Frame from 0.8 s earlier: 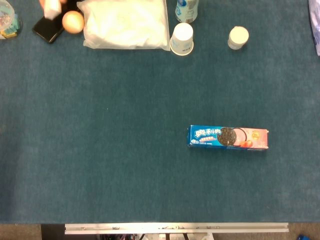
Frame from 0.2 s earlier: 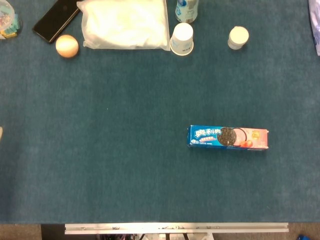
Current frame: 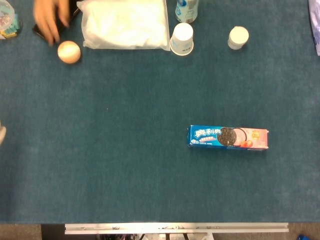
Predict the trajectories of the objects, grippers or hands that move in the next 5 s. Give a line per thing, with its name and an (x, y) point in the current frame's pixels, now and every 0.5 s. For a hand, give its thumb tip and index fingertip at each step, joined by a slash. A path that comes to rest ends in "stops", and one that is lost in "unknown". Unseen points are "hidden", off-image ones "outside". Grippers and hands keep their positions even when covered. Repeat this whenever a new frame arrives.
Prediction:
pale orange ball: (69, 52) (77, 39) (77, 26) (75, 17) (72, 18) (71, 22) (71, 30) (69, 41) (72, 22) hidden hidden
human hand: (67, 25)/(58, 41) (83, 29)/(75, 49) (79, 13)/(74, 36) (74, 4)/(74, 26) (70, 3)/(75, 22) outside outside (84, 2)/(76, 2) (80, 2)/(74, 17) outside outside
left robot hand: (4, 128)/(0, 121) (7, 127)/(1, 113) (4, 128)/(0, 117) (2, 128)/(0, 119) outside outside outside outside outside outside outside
right robot hand: outside (318, 137)/(319, 103) (313, 144)/(312, 105) (305, 151)/(302, 116) (291, 158)/(287, 133) (278, 162)/(270, 131) (272, 165)/(260, 132) (271, 166)/(262, 139) stops

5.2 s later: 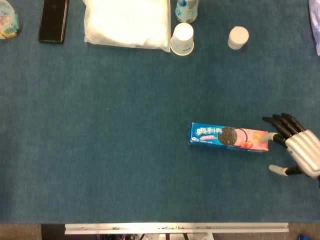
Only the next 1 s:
right robot hand: (270, 167)/(261, 141) (297, 134)/(299, 112) outside

